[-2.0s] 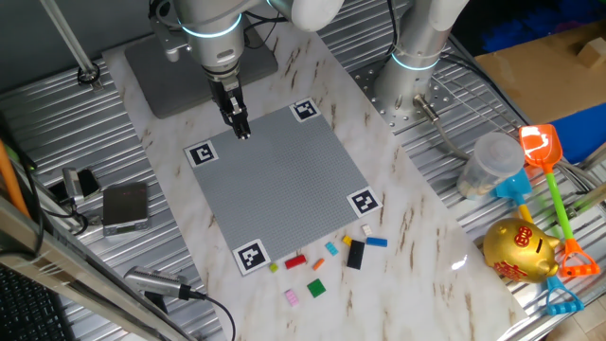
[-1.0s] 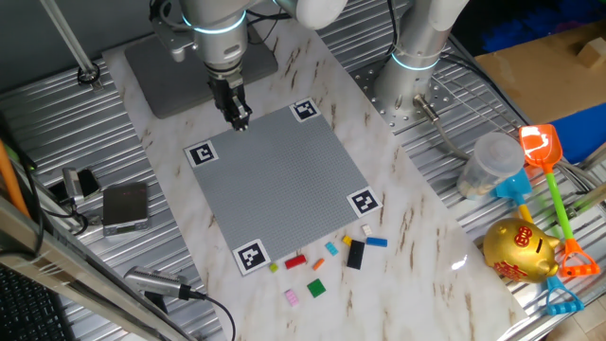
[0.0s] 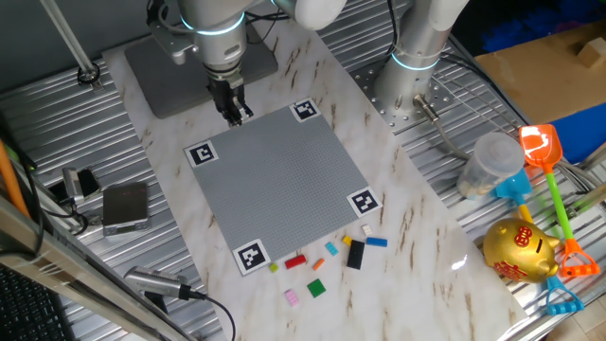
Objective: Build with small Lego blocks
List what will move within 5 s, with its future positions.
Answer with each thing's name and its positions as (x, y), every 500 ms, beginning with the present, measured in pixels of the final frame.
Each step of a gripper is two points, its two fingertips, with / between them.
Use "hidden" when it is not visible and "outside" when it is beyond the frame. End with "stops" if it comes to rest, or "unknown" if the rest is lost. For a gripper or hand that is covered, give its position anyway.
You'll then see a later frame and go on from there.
gripper: (234, 126)/(234, 126) (234, 126)/(234, 126) (234, 126)/(234, 126) (235, 125)/(235, 125) (235, 126)/(235, 126) (234, 126)/(234, 126) (237, 152)/(237, 152) (245, 182)/(245, 182) (259, 208)/(259, 208) stops

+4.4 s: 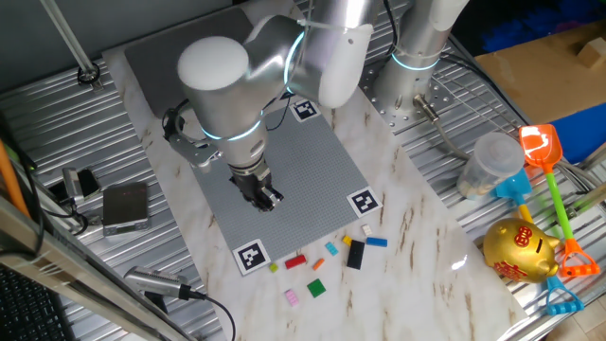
gripper: (263, 209)/(263, 209) (264, 208)/(264, 208) (264, 208)/(264, 208) (283, 232)/(283, 232) (304, 248)/(304, 248) (307, 250)/(307, 250) (307, 250)/(307, 250) (307, 249)/(307, 249) (314, 250)/(314, 250) (335, 243)/(335, 243) (349, 243)/(349, 243)

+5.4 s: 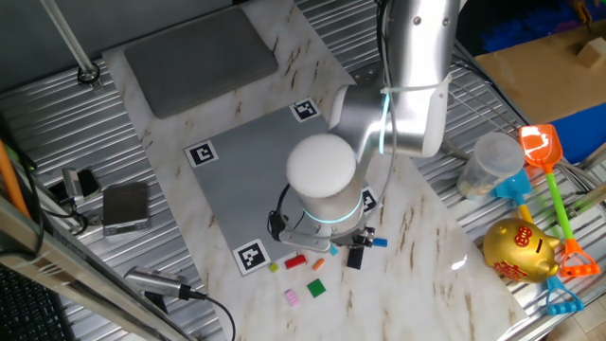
gripper: (349, 244)/(349, 244) (350, 244)/(350, 244) (357, 251)/(357, 251) (364, 255)/(364, 255) (359, 255)/(355, 255) (363, 252)/(347, 251) (372, 252)/(338, 249) (374, 252)/(337, 248) (376, 252)/(336, 247) (373, 254)/(338, 247) (372, 256)/(339, 247)

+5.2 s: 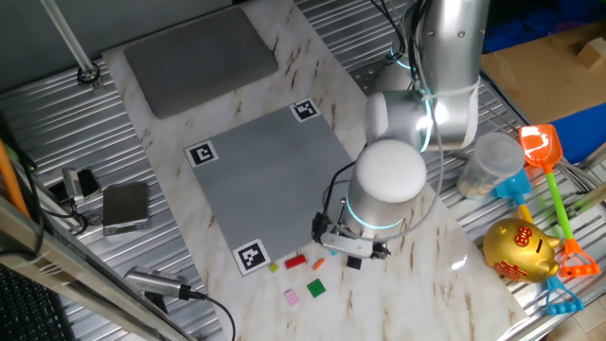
gripper: (372, 254)/(339, 246) (376, 254)/(334, 247) (376, 252)/(334, 247) (375, 252)/(333, 248) (375, 256)/(333, 252) (373, 259)/(338, 256) (373, 258)/(340, 256) (374, 258)/(341, 255) (375, 257)/(343, 254) (375, 257)/(345, 254) (371, 257)/(349, 254)

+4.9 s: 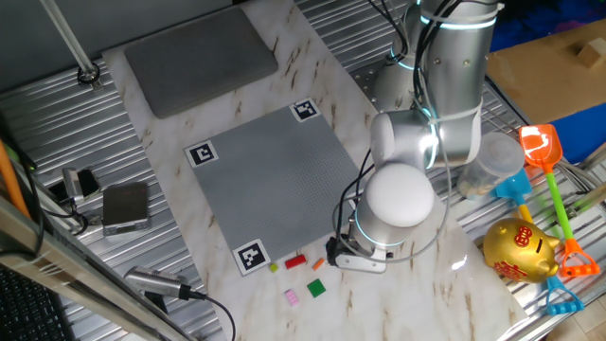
black Lego plate: hidden hidden hidden hidden hidden hidden hidden hidden hidden (309, 218) (301, 208)
gripper: (372, 257)/(348, 254) (366, 256)/(355, 255) (365, 258)/(353, 256) (357, 259)/(346, 258) (345, 254)/(334, 253) (333, 246)/(321, 246) (329, 241)/(318, 242) (329, 242)/(318, 242) (329, 242)/(318, 241) (318, 225)/(307, 224) (304, 209)/(294, 210)

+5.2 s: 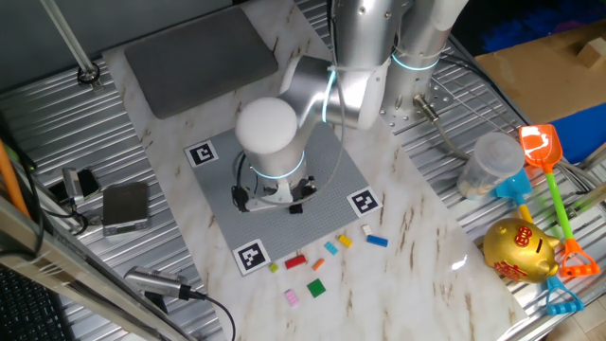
black Lego plate: (295, 201) (294, 201) (293, 200) (282, 193) (273, 188) (263, 185) (258, 186) stops
gripper: (300, 202)/(290, 204) (299, 202)/(289, 204) (299, 202)/(288, 202) (287, 192)/(277, 194) (275, 188)/(266, 192) (267, 183)/(258, 188) (264, 186)/(255, 190) stops

